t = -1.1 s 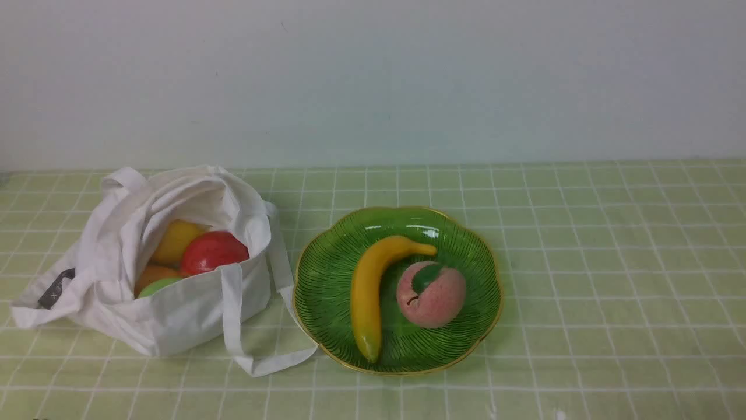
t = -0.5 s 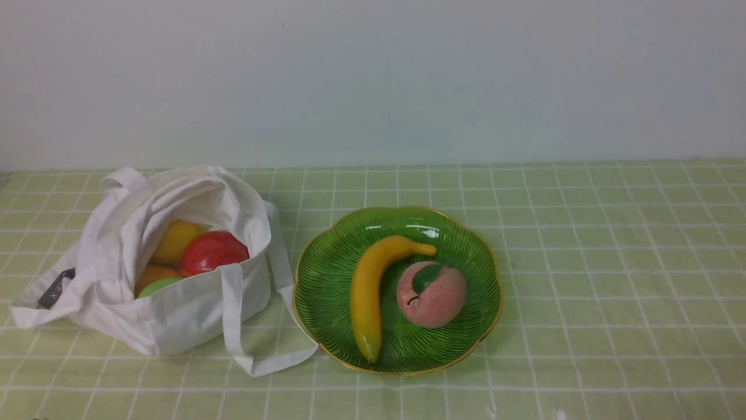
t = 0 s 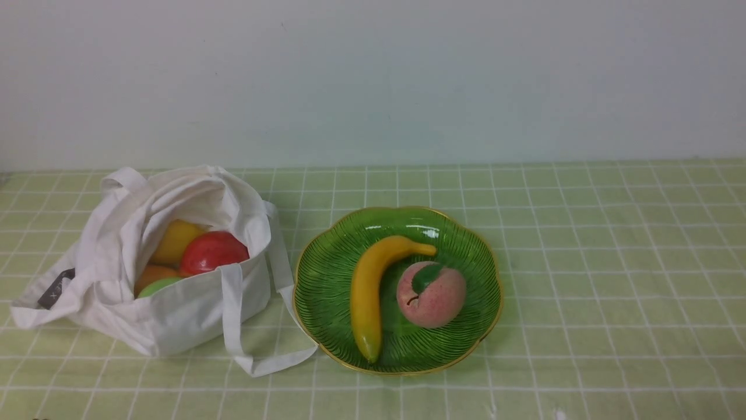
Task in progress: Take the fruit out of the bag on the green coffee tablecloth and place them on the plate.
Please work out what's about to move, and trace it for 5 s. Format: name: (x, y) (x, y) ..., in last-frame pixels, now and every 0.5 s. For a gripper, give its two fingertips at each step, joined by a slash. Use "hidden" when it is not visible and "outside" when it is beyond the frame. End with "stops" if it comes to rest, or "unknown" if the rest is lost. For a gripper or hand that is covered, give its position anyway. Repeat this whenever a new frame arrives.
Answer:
red apple: (214, 262) (214, 262) (214, 262) (214, 262) (214, 262) (213, 265) (209, 273) (245, 269) (315, 254) (344, 246) (337, 243)
white cloth bag: (168, 267) (168, 267) (168, 267) (168, 267) (168, 267) (167, 270) (165, 279) stops
orange fruit: (159, 287) (159, 287) (159, 287) (159, 287) (159, 287) (157, 290) (153, 298) stops
green fruit: (166, 301) (166, 301) (166, 301) (166, 301) (166, 301) (162, 305) (153, 317) (150, 320) (154, 318) stops
robot's left gripper: outside outside (16, 257)/(16, 257) (158, 251)/(158, 251) (192, 237)/(210, 243) (192, 246)/(241, 261) (193, 261)/(238, 271) (165, 217)/(215, 228) (285, 217)/(332, 236) (324, 231)/(370, 243) (311, 225)/(362, 237)

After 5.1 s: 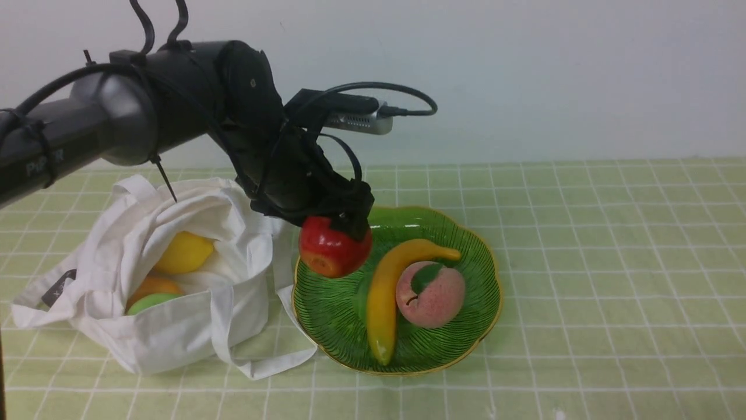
red apple: (336, 243) (339, 265) (330, 279) (338, 290) stops
pink peach: (431, 294) (431, 294) (436, 294) (445, 306) stops
robot's left gripper: (310, 221)/(361, 234) (313, 252)/(364, 261) (316, 244)/(367, 257) (309, 243)/(362, 259) (251, 158)/(283, 166) (157, 185)/(173, 190) outside/(3, 191) outside/(14, 341) outside outside outside

